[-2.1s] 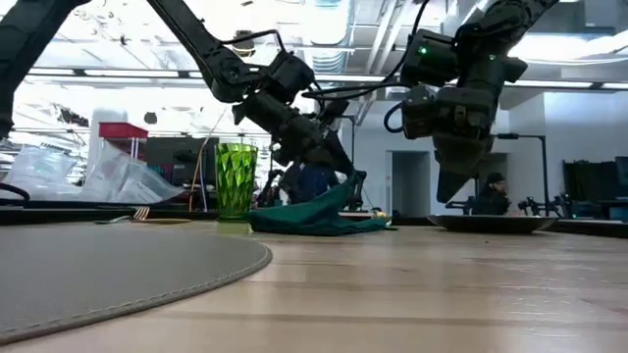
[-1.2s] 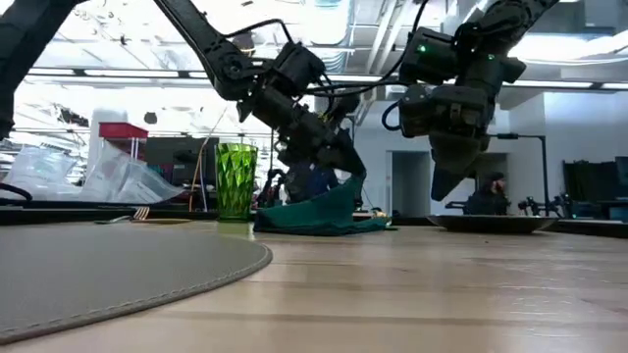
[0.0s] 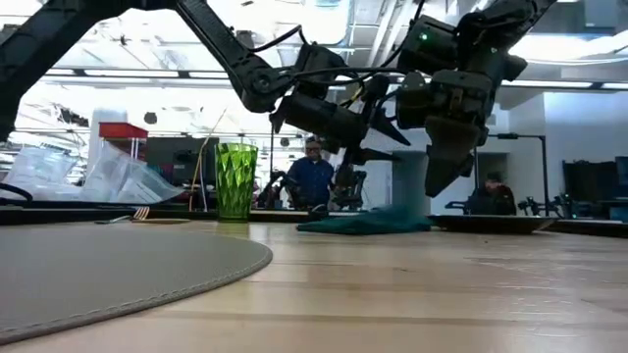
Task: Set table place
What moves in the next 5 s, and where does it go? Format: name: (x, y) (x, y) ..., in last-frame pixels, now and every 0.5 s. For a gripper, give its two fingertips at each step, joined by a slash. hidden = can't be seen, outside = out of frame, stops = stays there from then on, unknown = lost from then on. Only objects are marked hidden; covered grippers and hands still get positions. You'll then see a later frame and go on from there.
dark green cloth napkin: (366, 223) (366, 223) (366, 223) (366, 224) (366, 224) (360, 225) (321, 223) (260, 216) (263, 208) (190, 208) (117, 209)
left gripper: (403, 160)/(411, 145) (370, 179)/(384, 168) (337, 199)/(357, 191) (311, 216)/(336, 210) (314, 221)/(335, 215) (308, 224)/(322, 221) (273, 218)/(280, 217) (225, 197)/(231, 196) (247, 175)/(254, 174) (165, 170)/(169, 168) (82, 165)/(85, 162)

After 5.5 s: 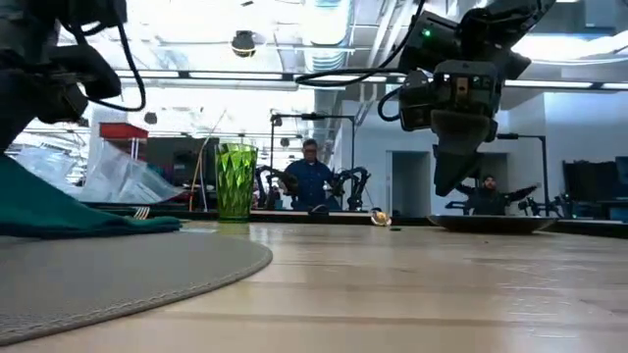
dark green cloth napkin: (44, 209) (47, 200) (55, 206) (64, 225) (64, 225) (64, 225) (64, 225) (80, 224) (108, 224) stops
round grey placemat: (74, 275) (74, 275) (74, 275) (74, 275) (74, 275) (74, 275) (74, 275) (110, 275) (172, 275) (182, 280) (182, 280)
left gripper: (0, 161)/(0, 157) (37, 152)/(40, 151) (43, 147)/(60, 145) (71, 144)/(95, 140) (161, 139)/(167, 139) (186, 176)/(192, 176) (168, 230)/(176, 230) (211, 237)/(219, 236) (312, 216)/(318, 213) (312, 172)/(318, 170) (184, 162)/(189, 162)
right gripper: (440, 196)/(475, 177) (438, 192)/(472, 177) (438, 190)/(471, 177) (436, 191)/(470, 177) (436, 192)/(471, 178) (455, 198)/(473, 188) (505, 168)/(498, 150) (519, 135)/(526, 114) (496, 116)/(542, 106) (474, 111)/(524, 108) (480, 107)/(529, 106)

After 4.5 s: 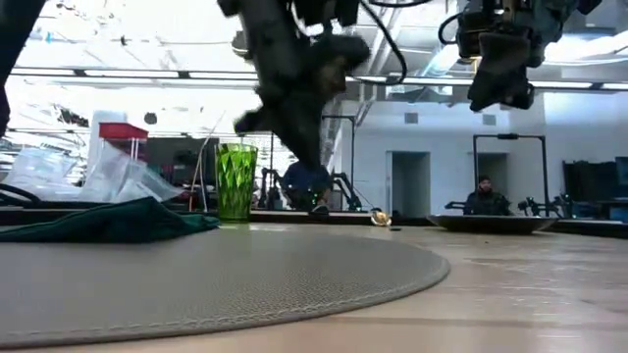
dark green cloth napkin: (112, 223) (112, 223) (112, 223) (135, 226) (159, 226) (182, 226) stops
round grey placemat: (182, 280) (182, 280) (182, 280) (260, 289) (275, 279) (289, 268) (292, 266) (288, 267) stops
left gripper: (312, 172)/(318, 170) (184, 162)/(189, 162) (179, 216)/(186, 215) (261, 252)/(270, 251) (243, 178)/(250, 177) (224, 103)/(230, 102) (182, 119)/(189, 118) (127, 159)/(136, 158) (116, 182)/(128, 178) (138, 195)/(154, 189) (157, 207)/(175, 200)
right gripper: (474, 111)/(524, 108) (480, 107)/(529, 106) (482, 105)/(531, 105) (484, 106)/(534, 106) (469, 133)/(507, 127) (453, 160)/(480, 148) (429, 216)/(444, 208) (423, 244)/(429, 240) stops

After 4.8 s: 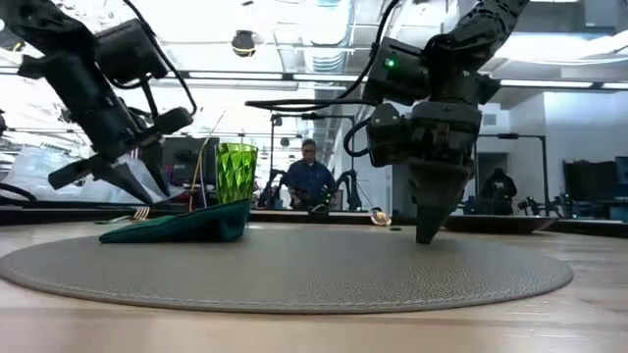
dark green cloth napkin: (182, 226) (187, 228) (192, 231) (112, 233) (50, 232) (62, 219) (67, 219) (67, 228) (67, 233) stops
round grey placemat: (285, 268) (290, 268) (296, 269) (325, 269) (350, 269) (358, 269) (355, 268) (346, 268) (341, 268) stops
left gripper: (151, 203)/(169, 196) (167, 212)/(184, 207) (182, 222)/(199, 218) (96, 219)/(109, 217) (34, 211)/(44, 210) (70, 179)/(78, 178) (89, 168)/(102, 164) (96, 171)/(120, 162) (121, 175)/(145, 164) (131, 182)/(148, 177) (138, 192)/(150, 191)
right gripper: (422, 244)/(428, 240) (426, 244)/(431, 240) (430, 244)/(435, 240) (442, 244)/(447, 240) (453, 244)/(458, 240) (455, 244)/(459, 240) (451, 244)/(456, 240) (445, 243)/(450, 240) (441, 242)/(446, 239) stops

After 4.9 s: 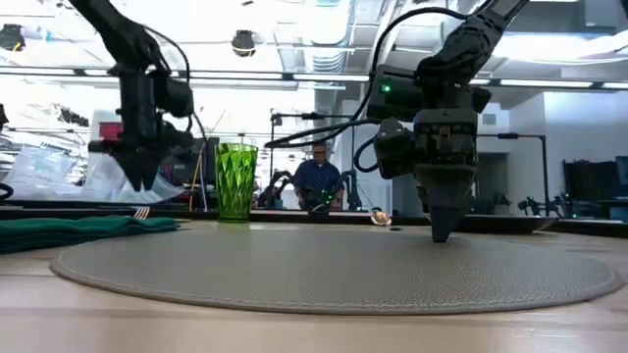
round grey placemat: (336, 268) (336, 268) (343, 269) (364, 270) (381, 270) (383, 271) (374, 272) stops
gold fork with green handle: (124, 218) (124, 218) (124, 218) (124, 218) (124, 218) (124, 218) (124, 218) (124, 218) (125, 218) (128, 217) (116, 201)
left gripper: (136, 191)/(148, 190) (145, 199)/(160, 198) (148, 203)/(164, 202) (148, 200)/(162, 200) (132, 191)/(141, 191) (135, 202)/(148, 201) (152, 192)/(166, 190) (123, 200)/(138, 200) (119, 214)/(136, 214) (126, 218)/(133, 218) (116, 200)/(122, 200)
right gripper: (439, 242)/(444, 239) (440, 242)/(445, 239) (445, 242)/(450, 239) (457, 244)/(462, 240) (469, 244)/(474, 241) (469, 244)/(474, 241) (463, 244)/(468, 240) (459, 241)/(464, 238) (460, 240)/(465, 237) (465, 240)/(470, 237) (466, 240)/(471, 237)

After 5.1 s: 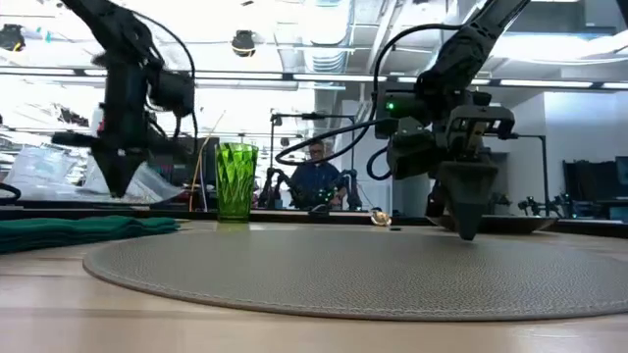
gold fork with green handle: (114, 198) (93, 167) (44, 176) (57, 203) (59, 202) (74, 219) stops
wooden chopsticks: (161, 221) (161, 221) (161, 221) (161, 221) (161, 221) (161, 221) (161, 221) (161, 221) (161, 221) (161, 221) (147, 206)
left gripper: (114, 197)/(120, 197) (94, 173)/(101, 172) (26, 178)/(35, 177) (38, 206)/(46, 205) (43, 205)/(52, 204) (42, 206)/(72, 203) (197, 182)/(219, 182) (165, 198)/(181, 195) (144, 210)/(158, 209) (155, 219)/(162, 219) (132, 203)/(139, 203)
right gripper: (466, 240)/(471, 237) (473, 241)/(478, 238) (476, 242)/(481, 239) (477, 242)/(482, 239) (487, 243)/(492, 240) (486, 238)/(491, 235) (393, 146)/(428, 138) (406, 140)/(444, 130) (408, 139)/(446, 128) stops

